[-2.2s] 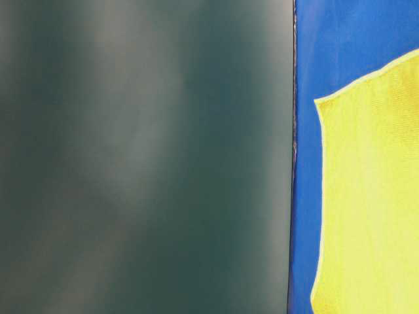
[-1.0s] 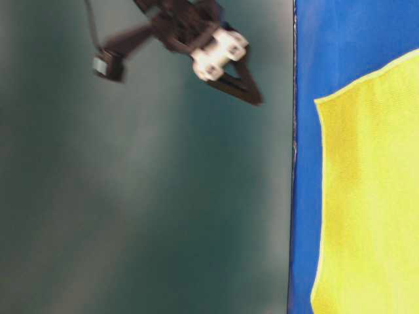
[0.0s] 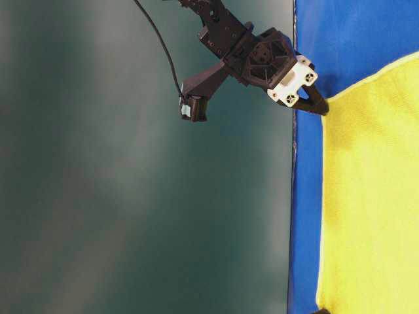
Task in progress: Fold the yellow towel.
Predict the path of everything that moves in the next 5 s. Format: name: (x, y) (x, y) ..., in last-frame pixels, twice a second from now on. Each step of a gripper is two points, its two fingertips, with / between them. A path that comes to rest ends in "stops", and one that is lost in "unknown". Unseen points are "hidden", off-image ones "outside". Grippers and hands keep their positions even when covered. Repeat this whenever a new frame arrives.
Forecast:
yellow towel: (374, 194) (365, 196) (358, 198) (380, 187) (392, 178) (393, 173) (394, 178) (395, 182) (395, 185) (380, 183) (362, 181)
left gripper: (325, 114)/(327, 111) (308, 114)/(310, 111) (296, 111)/(299, 108) (337, 87)/(340, 83) (376, 70)/(380, 65) (378, 71)/(391, 62) (342, 86)/(354, 78) (352, 100)/(357, 95) (379, 103)/(383, 99) (345, 101)/(348, 98) (299, 99)/(303, 96)
right gripper: (323, 309)/(327, 311) (302, 311)/(306, 313) outside outside outside outside outside outside outside outside outside

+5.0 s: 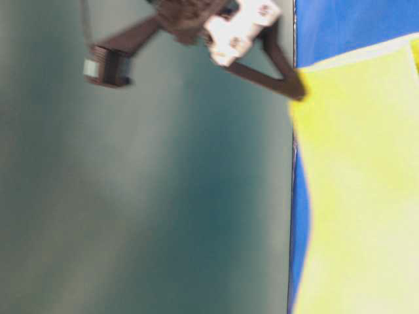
yellow towel: (363, 181) (303, 178) (289, 194) (278, 144) (296, 89) (314, 35) (356, 44) (365, 104) (362, 110) (365, 122) (369, 128)
left gripper: (300, 99)/(303, 96) (220, 87)/(224, 83) (215, 90)/(218, 87) (191, 126)/(194, 123) (194, 92)/(197, 89) (197, 57)/(200, 54) (230, 80)/(234, 77) (267, 141)/(271, 138) (269, 144)/(272, 140) (259, 138)/(263, 134) (213, 88)/(217, 84)
right gripper: outside outside outside (232, 174)/(241, 177) (245, 102)/(254, 103) (257, 29)/(267, 29) (336, 32)/(346, 32) (411, 141)/(418, 143) (408, 155)/(418, 164) (365, 182)/(396, 204) (254, 230)/(278, 256)

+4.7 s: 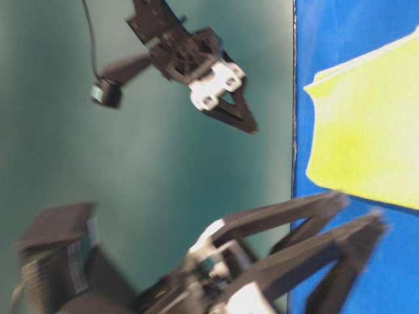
yellow towel: (369, 128) (369, 128) (369, 128) (369, 128) (369, 128) (369, 127) (372, 123) (372, 123) (364, 121) (363, 119) (369, 118)
left gripper: (253, 134)/(257, 130) (190, 61)/(195, 57) (190, 49)/(195, 44) (190, 37)/(195, 33) (221, 50)/(227, 46) (298, 93)/(303, 89) (314, 89)/(318, 86) (320, 88)/(322, 85) (297, 86)/(300, 83) (290, 78)/(294, 75) (302, 68)/(306, 64)
right gripper: (343, 195)/(382, 217) (202, 251)/(218, 278) (192, 263)/(205, 281) (183, 275)/(192, 284) (204, 239)/(211, 243) (296, 179)/(302, 182) (314, 176)/(318, 179) (319, 177)/(323, 179) (298, 174)/(302, 176) (305, 178)/(310, 181) (335, 189)/(341, 192)

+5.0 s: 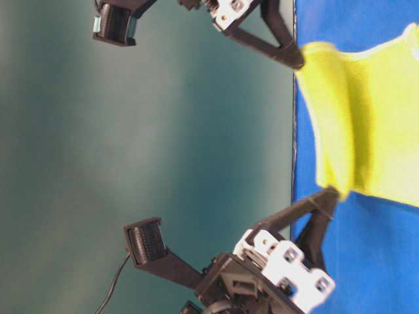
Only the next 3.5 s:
yellow towel: (369, 118) (386, 114) stops
left gripper: (299, 69)/(302, 65) (368, 52)/(373, 48) (382, 58)/(387, 52) (326, 53)/(336, 44) outside outside outside outside
right gripper: (332, 188)/(338, 192) (398, 201)/(406, 205) (412, 191)/(418, 194) (351, 216)/(372, 228) outside outside outside outside

